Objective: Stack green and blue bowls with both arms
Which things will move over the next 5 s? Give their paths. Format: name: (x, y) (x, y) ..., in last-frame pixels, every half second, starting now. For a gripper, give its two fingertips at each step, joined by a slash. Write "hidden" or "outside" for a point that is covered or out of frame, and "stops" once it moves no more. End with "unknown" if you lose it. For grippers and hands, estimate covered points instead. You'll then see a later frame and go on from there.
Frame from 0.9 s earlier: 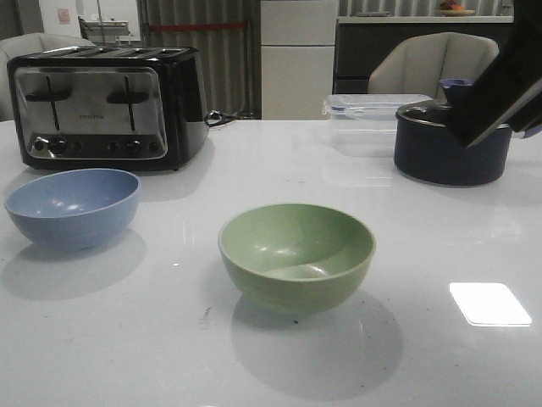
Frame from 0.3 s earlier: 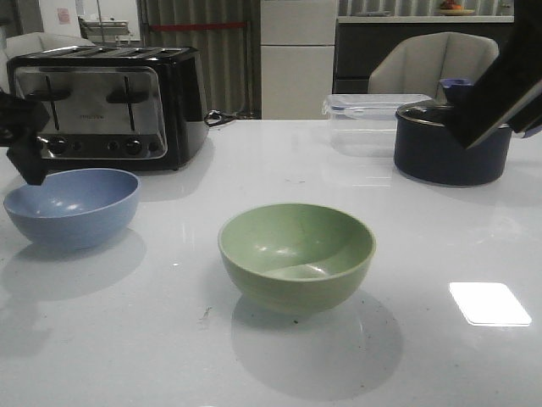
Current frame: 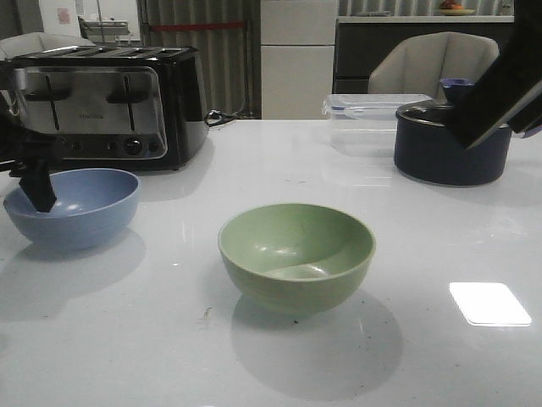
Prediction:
blue bowl: (73, 209) (74, 208) (132, 133) (260, 155) (301, 218) (301, 235) stops
left gripper: (46, 209)/(3, 209) (30, 204)/(16, 207) (90, 117)/(76, 120) (213, 133)/(199, 134) (254, 195)/(239, 195) (250, 177)/(221, 172) (171, 121)/(132, 112) outside outside outside outside
right gripper: (462, 145)/(515, 131) (462, 144)/(515, 130) (462, 144)/(515, 130) (462, 144)/(515, 130) (462, 144)/(515, 130) (462, 144)/(515, 130) (462, 144)/(515, 130) (479, 141)/(527, 127) outside outside outside

